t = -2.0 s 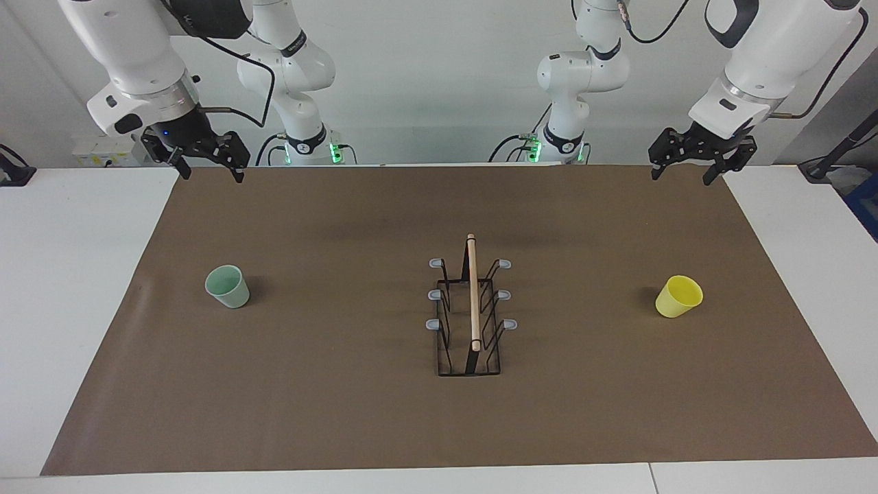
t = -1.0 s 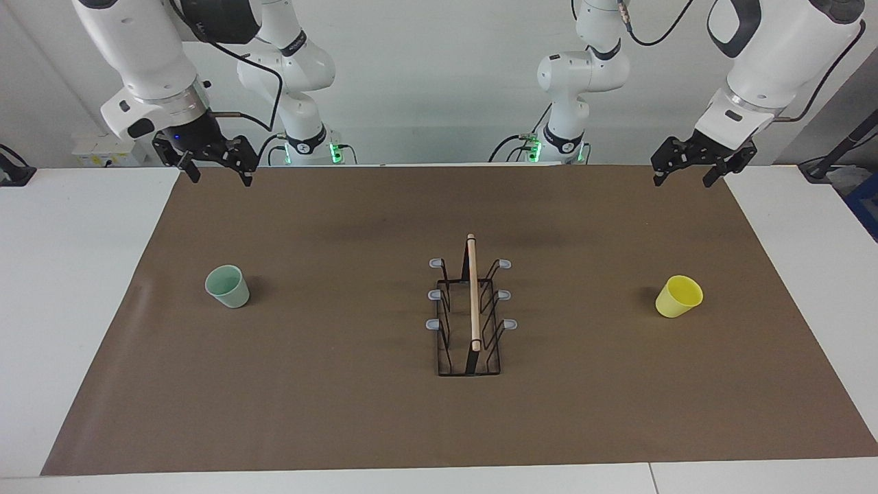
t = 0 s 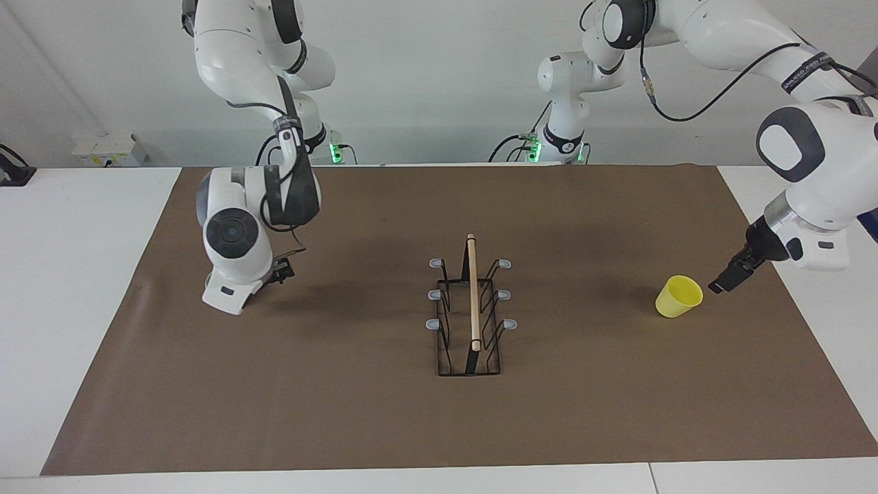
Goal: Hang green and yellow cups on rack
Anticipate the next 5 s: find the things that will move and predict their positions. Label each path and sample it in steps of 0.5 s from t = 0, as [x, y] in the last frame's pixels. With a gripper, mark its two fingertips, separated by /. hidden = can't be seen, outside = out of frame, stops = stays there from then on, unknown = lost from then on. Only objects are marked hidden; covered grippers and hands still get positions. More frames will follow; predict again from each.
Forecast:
green cup: hidden [228, 285] [228, 285] [227, 285] [225, 285] [244, 277] [269, 265] [305, 261] [346, 260] [364, 247] [376, 237]
yellow cup: [678, 296] [678, 296] [678, 296] [678, 296] [677, 296] [671, 294] [662, 289] [662, 274] [646, 255] [605, 254] [571, 259]
robot's left gripper: [717, 288]/[738, 263] [745, 325]/[746, 293] [738, 334]/[721, 300] [705, 316]/[682, 285] [685, 316]/[661, 286] [675, 319]/[653, 290] [663, 316]/[650, 296] [670, 305]/[662, 285] [653, 284]/[658, 265] [612, 280]/[624, 260] [580, 287]/[592, 269]
robot's right gripper: [236, 294]/[277, 281] [249, 315]/[269, 286] [234, 308]/[243, 275] [227, 311]/[232, 278] [221, 306]/[224, 283] [236, 300]/[245, 277] [263, 281]/[280, 260] [290, 276]/[312, 255] [339, 280]/[363, 257] [366, 268]/[386, 241] [378, 257]/[396, 228]

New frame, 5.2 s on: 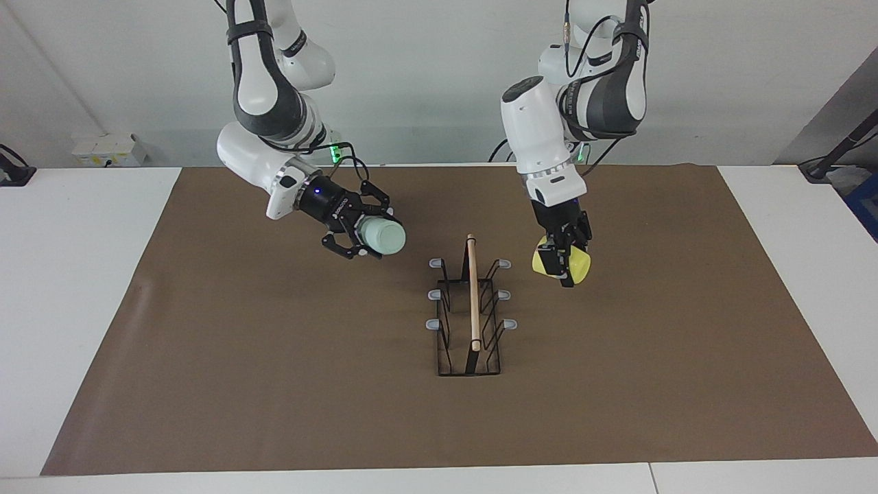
green cup: [380, 235] [408, 232] [424, 236] [432, 240] [437, 250] [438, 259] [437, 266] [437, 272] stops
yellow cup: [561, 262] [541, 257] [523, 256] [503, 266] [497, 273] stops
robot's left gripper: [571, 286]/[584, 269] [548, 279]/[564, 264] [525, 276]/[541, 261] [513, 277]/[534, 257] [516, 276]/[542, 253] [544, 273]/[578, 250] [568, 267]/[609, 250] [604, 252]/[649, 240] [645, 242]/[691, 240] [672, 220]/[720, 223] [642, 199]/[690, 207]
robot's right gripper: [383, 256]/[402, 228] [418, 249]/[436, 222] [432, 255]/[448, 228] [436, 258]/[452, 231] [441, 268]/[455, 241] [441, 276]/[455, 251] [436, 283]/[454, 252] [431, 280]/[452, 246] [398, 267]/[424, 236] [323, 291]/[343, 265] [259, 301]/[275, 273]

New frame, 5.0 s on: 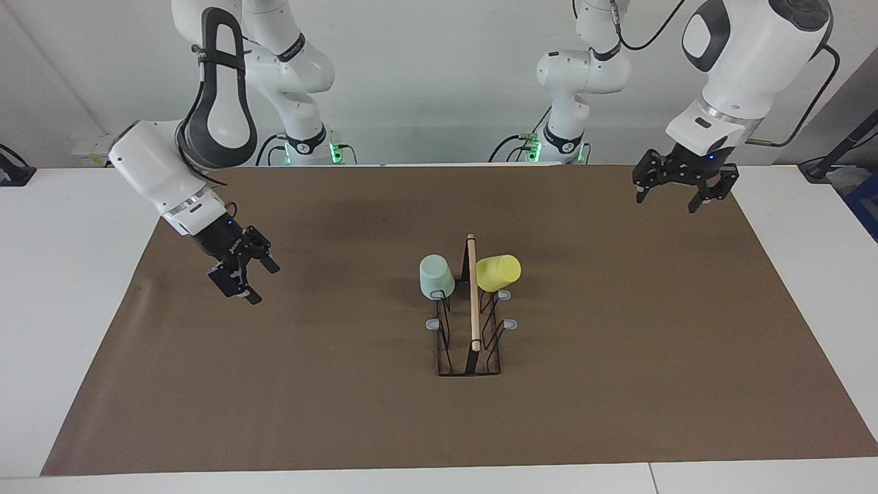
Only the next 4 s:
robot's left gripper: [643, 200]/[691, 208] [639, 191]/[686, 200] [642, 192]/[690, 200] [642, 189]/[690, 198] [639, 187]/[686, 195] [649, 169]/[699, 177] stops
robot's right gripper: [261, 301]/[277, 273] [221, 303]/[249, 273] [236, 293]/[273, 268] [228, 250]/[277, 239] [186, 199]/[236, 198] [183, 185]/[232, 185] [191, 174]/[238, 175] stops

